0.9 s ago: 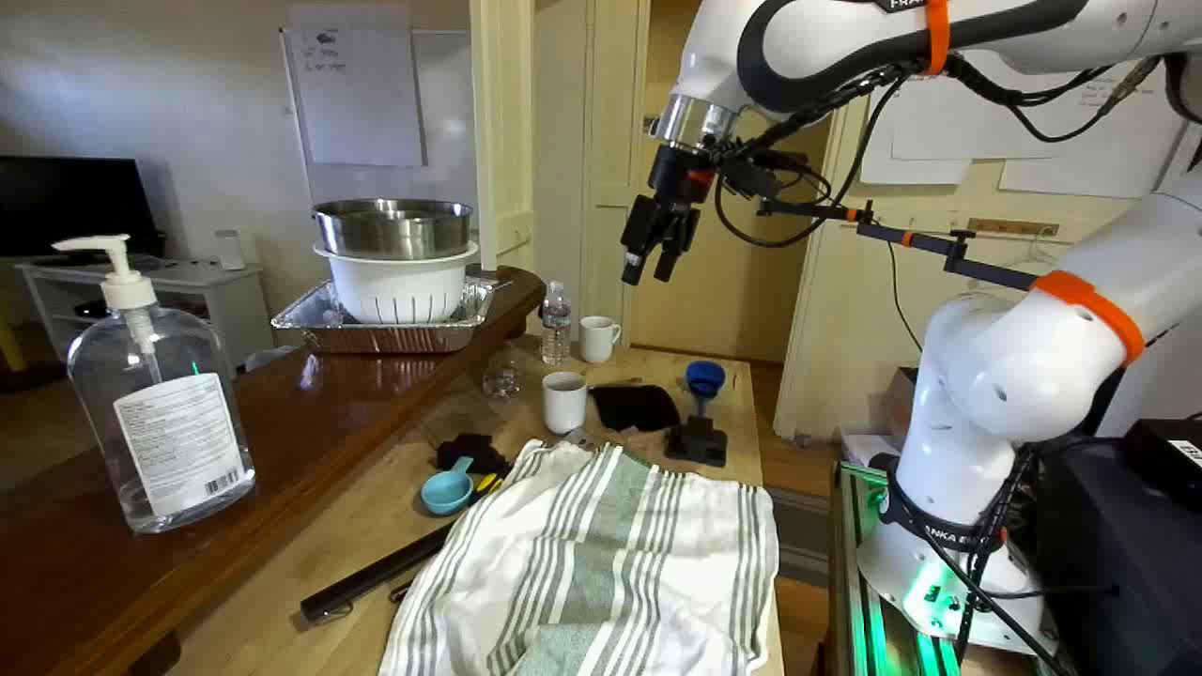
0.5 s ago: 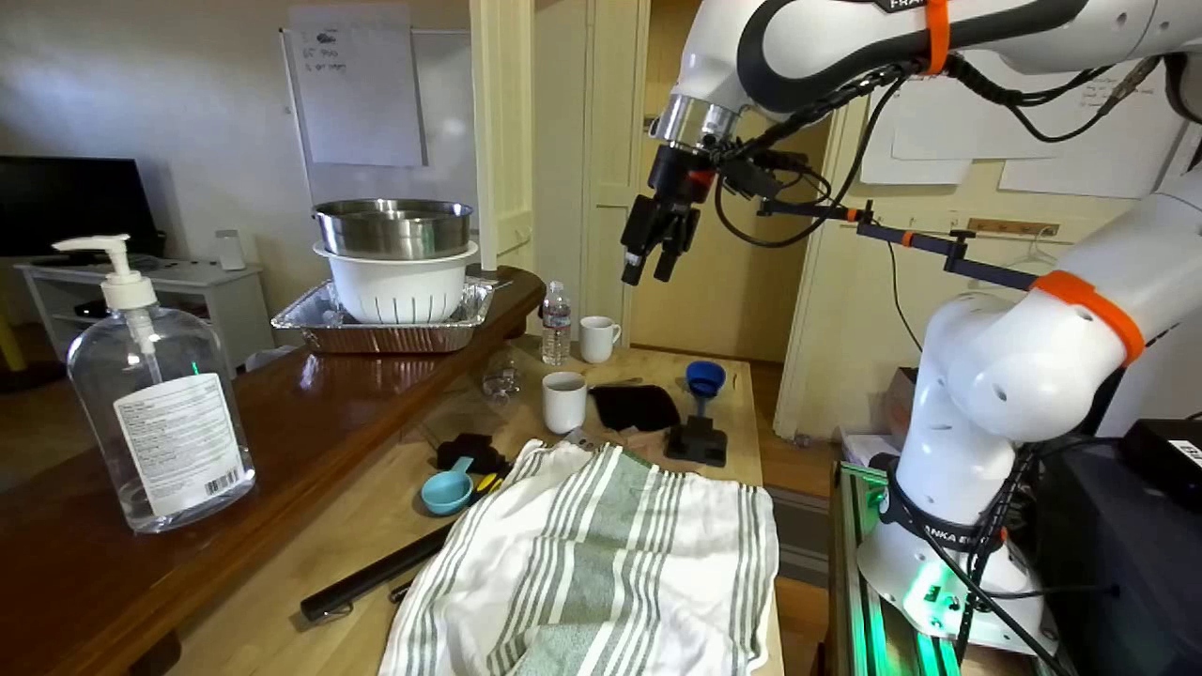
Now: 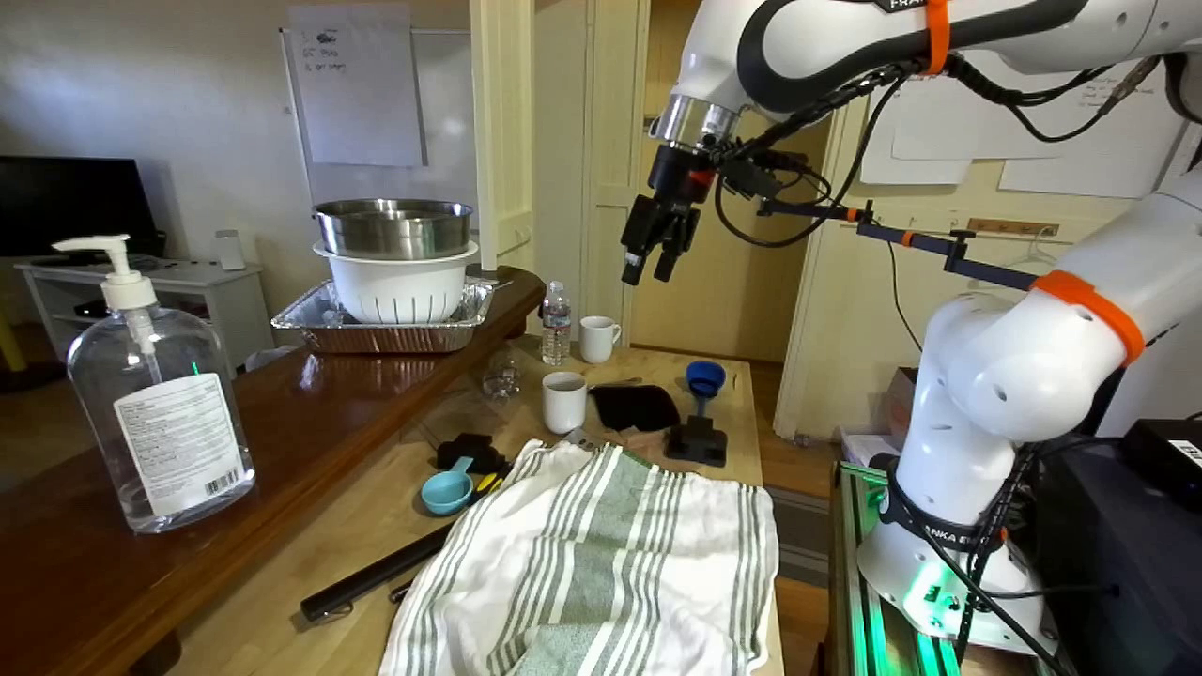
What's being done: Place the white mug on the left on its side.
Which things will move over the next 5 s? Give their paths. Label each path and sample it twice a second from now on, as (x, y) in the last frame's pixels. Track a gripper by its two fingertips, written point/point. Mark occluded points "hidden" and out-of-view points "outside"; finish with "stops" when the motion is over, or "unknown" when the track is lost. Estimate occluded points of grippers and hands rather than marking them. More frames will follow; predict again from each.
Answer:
gripper: (659, 281)/(630, 285) (651, 302)/(616, 298) (622, 328)/(577, 319) (604, 331)/(557, 322) (593, 332)/(549, 320) (606, 368)/(564, 359) (605, 375)/(564, 367) (598, 382)/(560, 373) (586, 389)/(559, 383) (576, 390)/(564, 387) (575, 388)/(568, 386)

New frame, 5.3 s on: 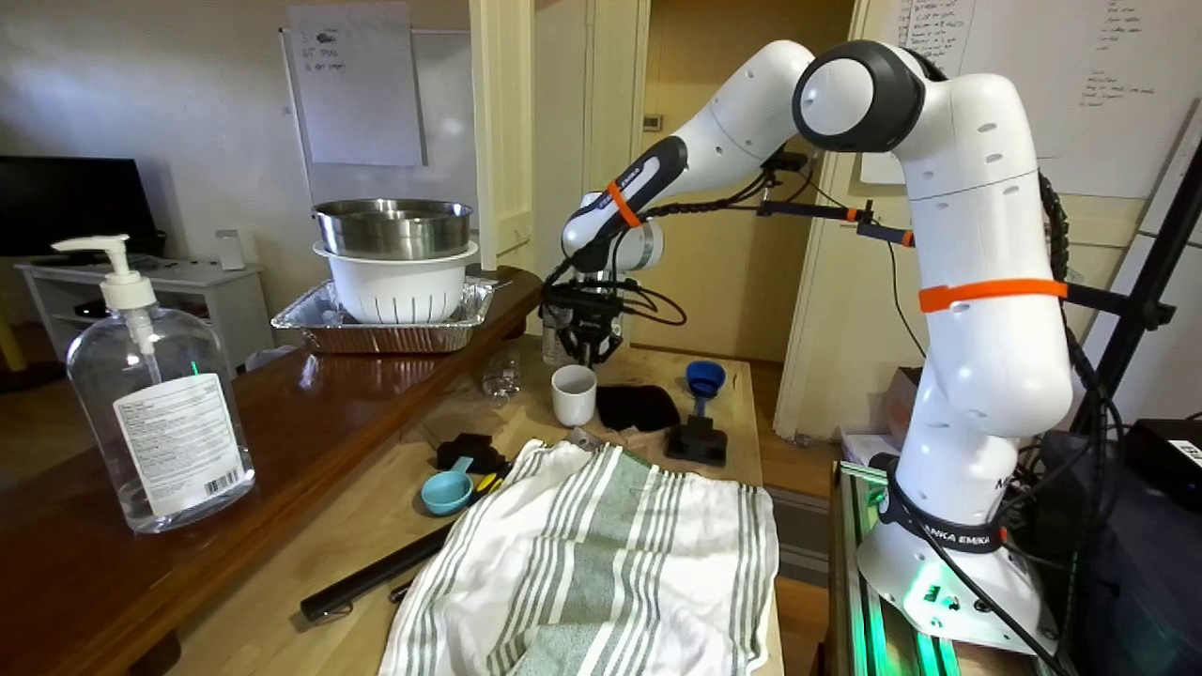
gripper: (589, 380)/(582, 378) (604, 363)/(597, 362) (590, 372)/(583, 370) (582, 375)/(575, 374) (570, 375)/(563, 373) (566, 376)/(558, 375) (565, 380)/(558, 379) (579, 388)/(556, 387) (593, 377)/(548, 376) (594, 355)/(549, 350) (603, 342)/(558, 337)

